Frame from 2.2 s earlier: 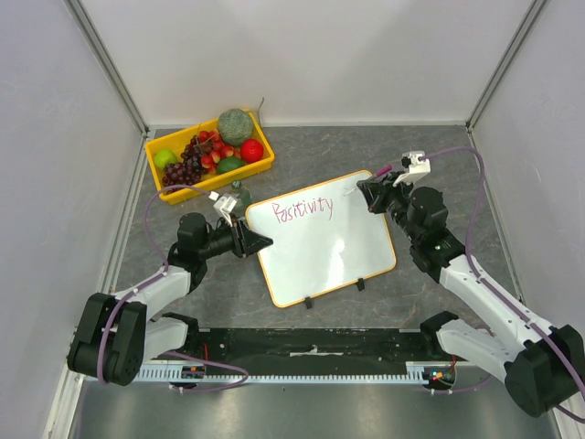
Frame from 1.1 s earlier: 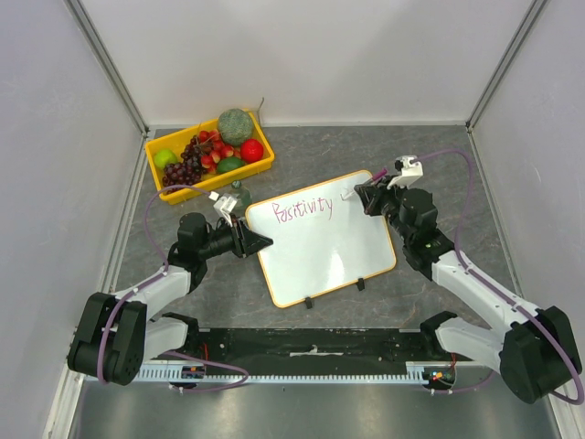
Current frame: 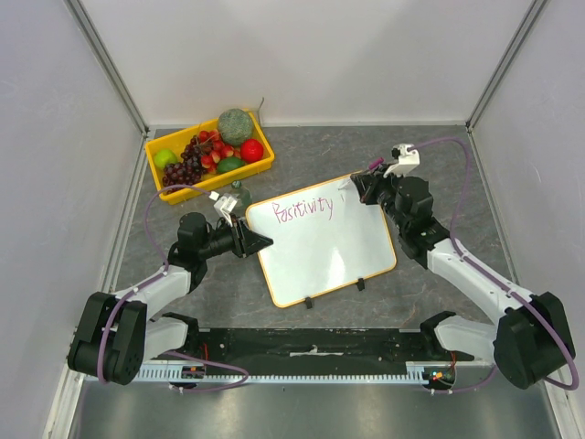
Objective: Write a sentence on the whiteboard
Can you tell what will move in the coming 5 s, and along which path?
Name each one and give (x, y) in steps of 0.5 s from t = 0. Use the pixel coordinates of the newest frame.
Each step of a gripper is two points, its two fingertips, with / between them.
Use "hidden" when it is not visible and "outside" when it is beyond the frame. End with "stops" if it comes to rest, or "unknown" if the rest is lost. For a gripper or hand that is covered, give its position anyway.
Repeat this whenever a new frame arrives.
white marker with magenta cap: (360, 174) (367, 173) (365, 179) (367, 184) (367, 179) (368, 178) (372, 185) (375, 182) (338, 204) (310, 223) (307, 225)
robot's right gripper: (357, 174)/(357, 174) (363, 173)/(363, 173) (362, 180)/(362, 180) (364, 188)/(364, 188) (363, 179)/(363, 179) (365, 178)/(365, 178) (368, 187)/(368, 187) (369, 183)/(369, 183) (333, 205)/(333, 205) (304, 224)/(304, 224) (303, 225)/(303, 225)

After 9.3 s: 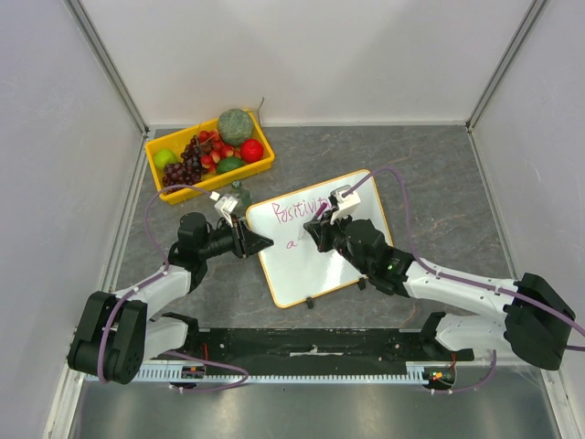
white marker with magenta cap: (312, 221) (314, 221) (316, 220) (317, 218) (318, 218) (323, 215) (325, 213) (323, 212) (323, 216) (326, 221) (330, 221)
robot's right gripper: (309, 222)/(309, 222) (311, 226)/(311, 226) (315, 224)/(315, 224) (314, 217)/(314, 217) (315, 218)/(315, 218) (322, 214)/(322, 214) (323, 214)/(323, 214) (319, 212)/(319, 212) (320, 217)/(320, 217) (323, 223)/(323, 223) (326, 223)/(326, 223)

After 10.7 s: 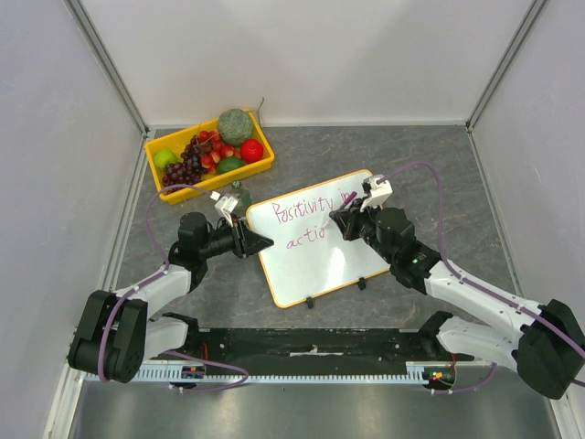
white marker with magenta cap: (339, 210) (342, 208) (343, 211) (343, 217) (342, 213) (345, 209) (347, 213) (351, 219) (358, 230) (363, 254) (368, 283)
robot's right gripper: (335, 211)/(335, 211) (338, 209)/(338, 209) (339, 211)/(339, 211) (340, 219)/(340, 219) (338, 216)/(338, 216) (341, 209)/(341, 209) (344, 212)/(344, 212) (345, 218)/(345, 218) (351, 222)/(351, 222) (356, 259)/(356, 259) (362, 288)/(362, 288)

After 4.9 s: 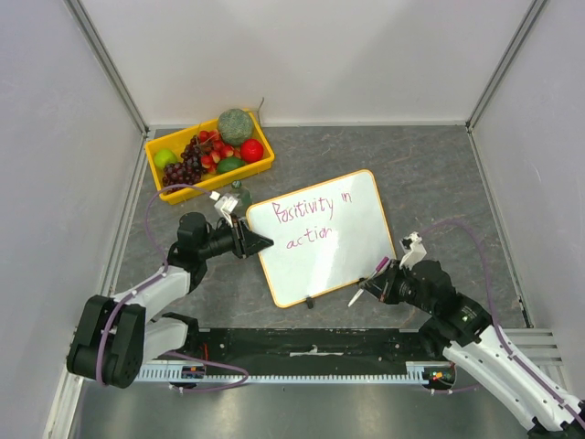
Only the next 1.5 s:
white marker with magenta cap: (368, 282) (367, 294) (366, 303) (366, 304)
robot's left gripper: (269, 239)/(272, 241) (257, 231)/(269, 238) (243, 225)/(261, 232) (232, 223)/(252, 225)
robot's right gripper: (362, 285)/(362, 285) (361, 297)/(369, 298) (357, 287)/(379, 290) (362, 258)/(390, 260)

